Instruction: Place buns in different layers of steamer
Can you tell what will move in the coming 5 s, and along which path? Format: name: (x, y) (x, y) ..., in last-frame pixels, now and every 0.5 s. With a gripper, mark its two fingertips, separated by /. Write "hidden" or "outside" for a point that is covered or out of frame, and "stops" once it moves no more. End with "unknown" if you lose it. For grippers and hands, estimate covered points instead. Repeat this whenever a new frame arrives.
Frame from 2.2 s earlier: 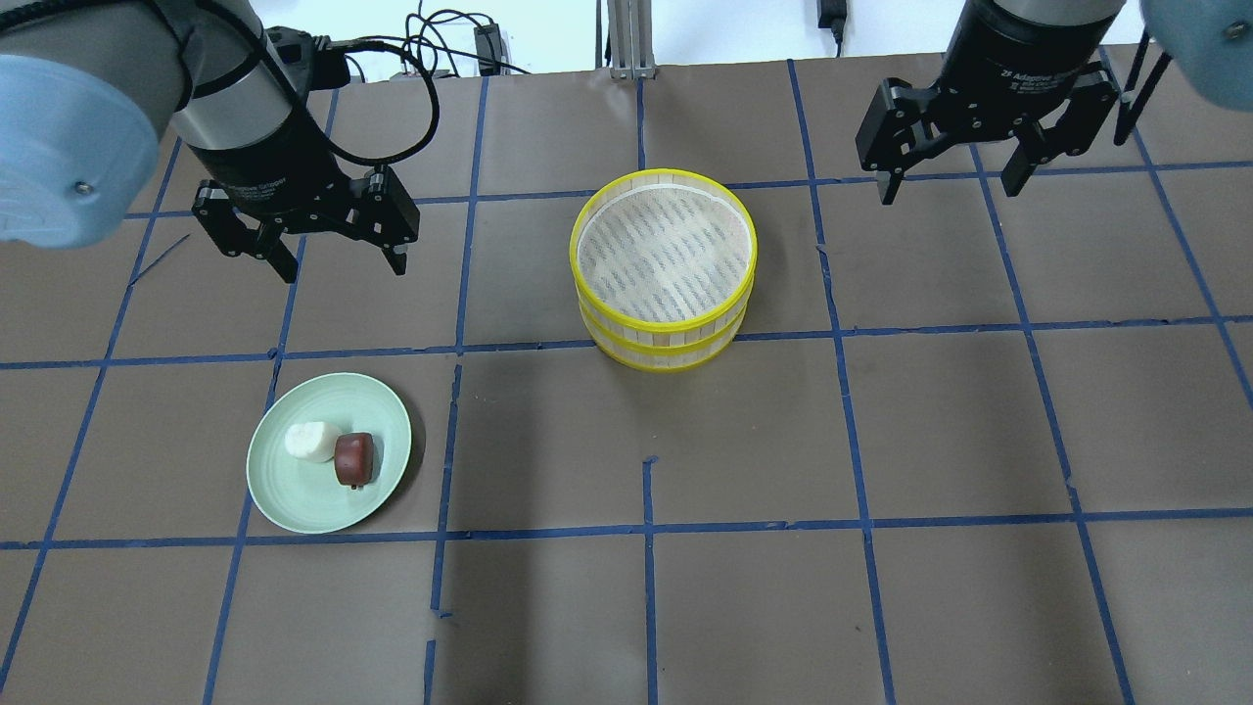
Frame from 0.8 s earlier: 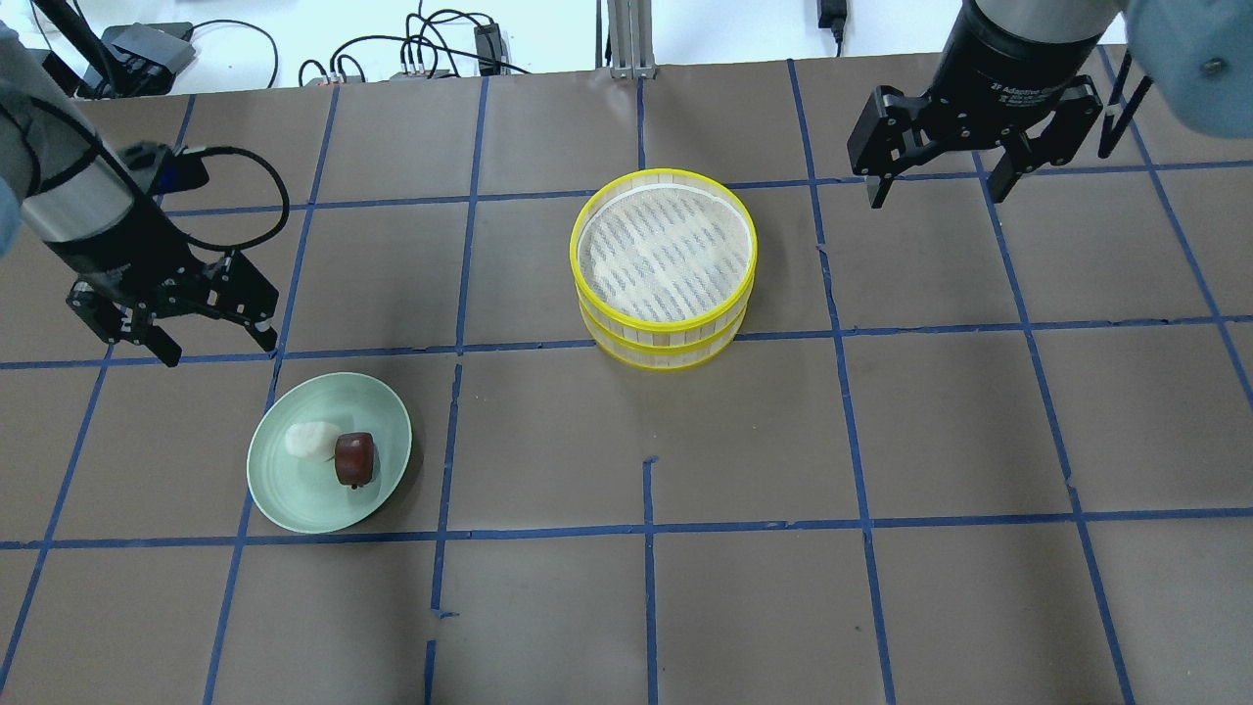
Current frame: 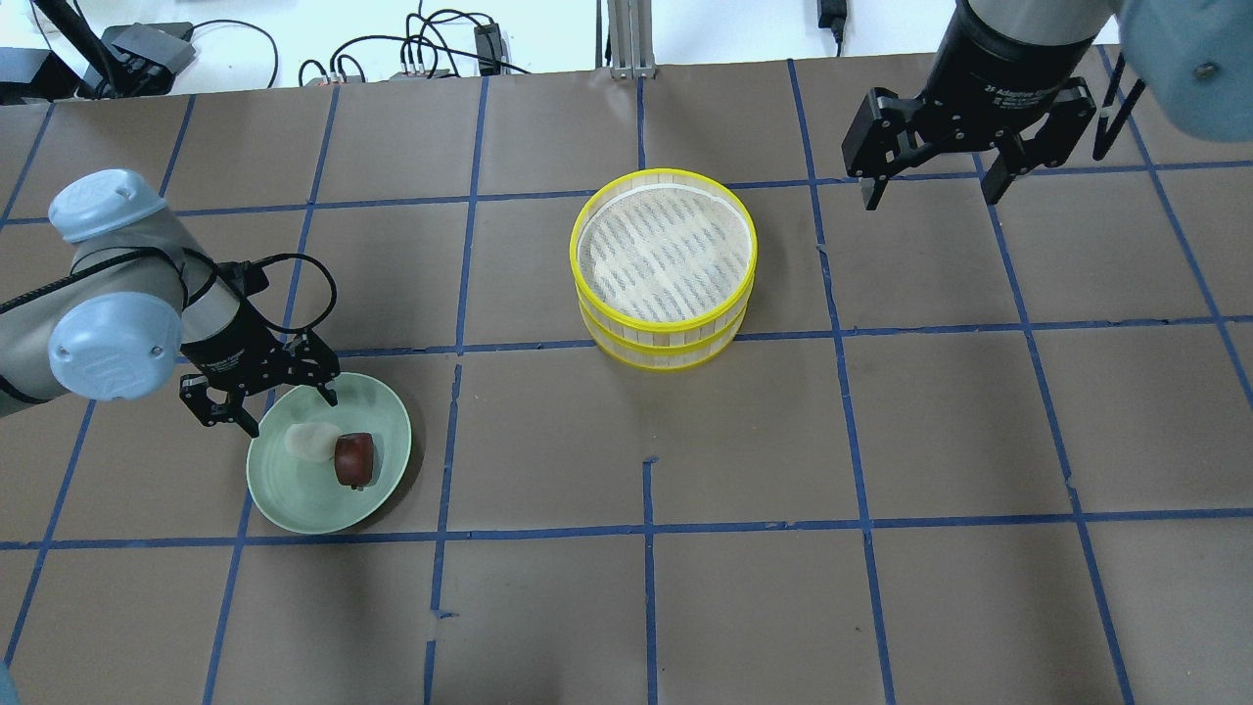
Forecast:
white bun: (309, 441) (309, 441) (312, 441) (317, 442) (313, 431) (300, 384) (286, 338) (305, 303) (386, 282) (487, 260) (587, 241)
yellow-rimmed steamer layer: (664, 259) (664, 259) (664, 259) (664, 259) (663, 258) (662, 254) (660, 251) (691, 230) (828, 218) (940, 212) (940, 218)
robot's left gripper: (262, 432)/(333, 404) (270, 440)/(338, 408) (281, 443)/(339, 413) (306, 437)/(329, 425) (307, 417)/(309, 416) (288, 383)/(289, 382) (281, 329)/(283, 328) (315, 281)/(317, 280) (397, 256)/(398, 255) (507, 252)/(508, 251) (590, 226)/(591, 226)
robot's right gripper: (873, 200)/(982, 196) (870, 194)/(979, 191) (769, 186)/(862, 184) (714, 228)/(790, 225) (712, 247)/(783, 243) (735, 245)/(763, 244) (751, 236)/(758, 235) (825, 206)/(832, 206) (1010, 187)/(1018, 187) (1041, 197)/(1049, 197) (1039, 202)/(1046, 202)

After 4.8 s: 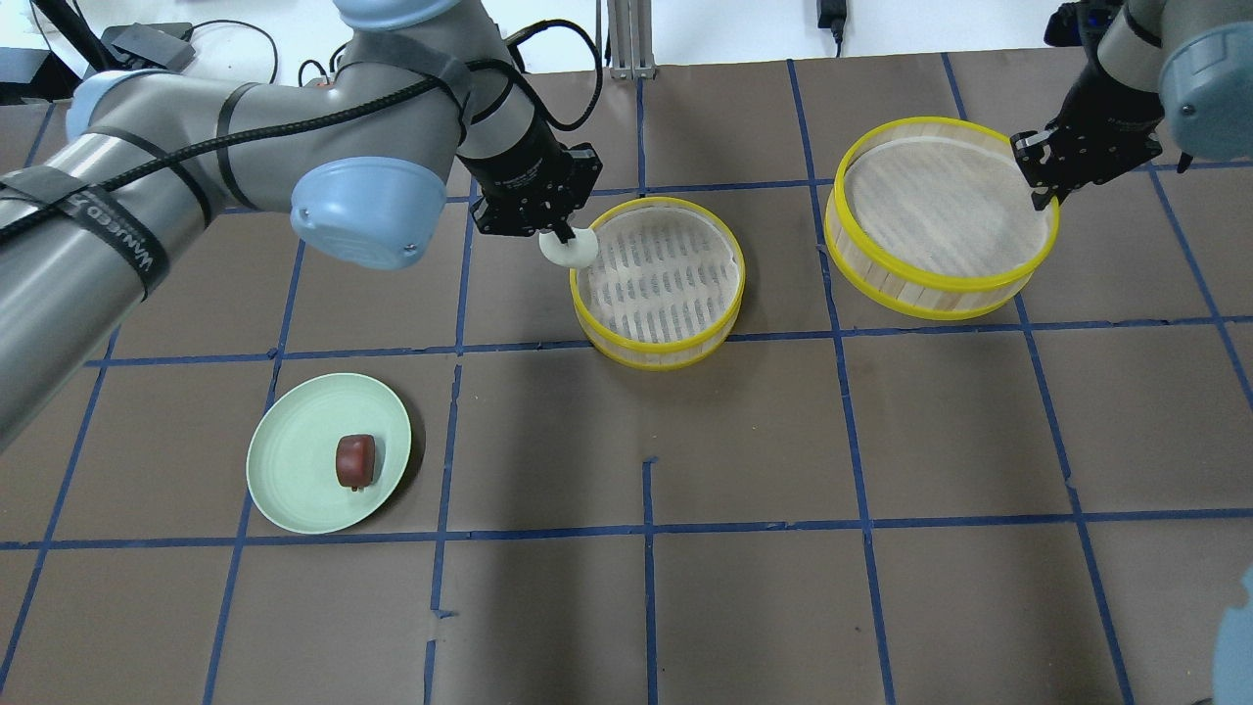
white bun: (568, 247) (613, 234) (628, 272) (640, 315) (649, 320) hidden hidden hidden hidden hidden hidden
yellow-rimmed steamer layer: (942, 217) (938, 219) (927, 213) (914, 206) (818, 204) (714, 225) (662, 246) (658, 253) stops
robot's left gripper: (563, 235)/(565, 235) (617, 221)/(618, 220) (624, 229)/(641, 220) (530, 227)/(599, 202) (392, 296)/(468, 280) (335, 385)/(415, 375) (311, 423)/(391, 417) (287, 444)/(365, 432) (322, 445)/(396, 436) (321, 445)/(395, 438) (311, 448)/(384, 443)
robot's right gripper: (1040, 201)/(1047, 201) (1037, 202)/(1044, 202) (1035, 203)/(1043, 203) (1013, 197)/(1020, 197) (877, 205)/(884, 206) (768, 234)/(775, 235) (754, 248)/(760, 249) (747, 253)/(754, 254) (747, 257)/(754, 257) (748, 258)/(755, 259) (766, 219)/(819, 223)

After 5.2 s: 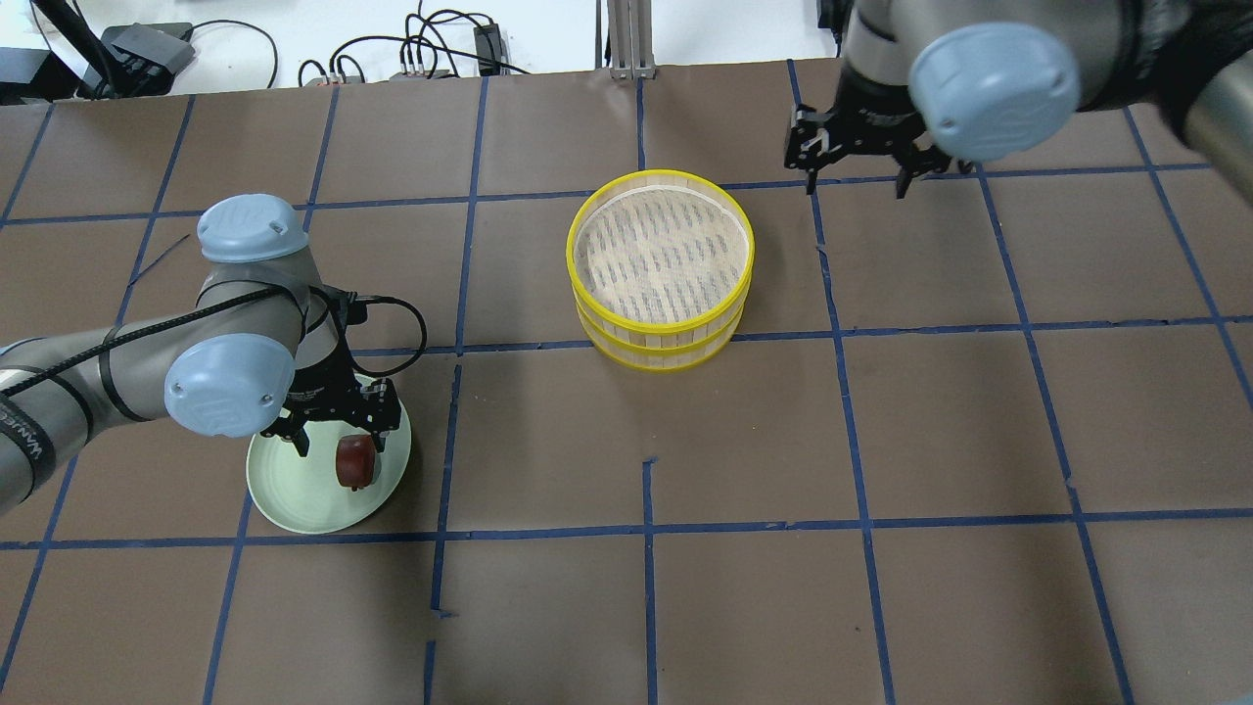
brown bun: (354, 460) (353, 456) (350, 428) (364, 332) (396, 249) (514, 225) (630, 200) (671, 202) stops
robot's left gripper: (311, 451)/(380, 447) (333, 458)/(366, 456) (345, 431)/(346, 431) (327, 348)/(327, 348) (389, 243)/(390, 242) (566, 209)/(567, 209) (629, 194)/(643, 191) (551, 192)/(618, 176) (322, 206)/(413, 200) (239, 240)/(327, 236) (262, 263)/(353, 261)
robot's right gripper: (815, 188)/(891, 192) (870, 170)/(981, 175) (857, 240)/(966, 236) (915, 214)/(1029, 210) (910, 200)/(1023, 199) (909, 198)/(1021, 196) (910, 200)/(1022, 198) (909, 201)/(1021, 199) (908, 201)/(1021, 200) (901, 205)/(1013, 204) (896, 206)/(1007, 203)

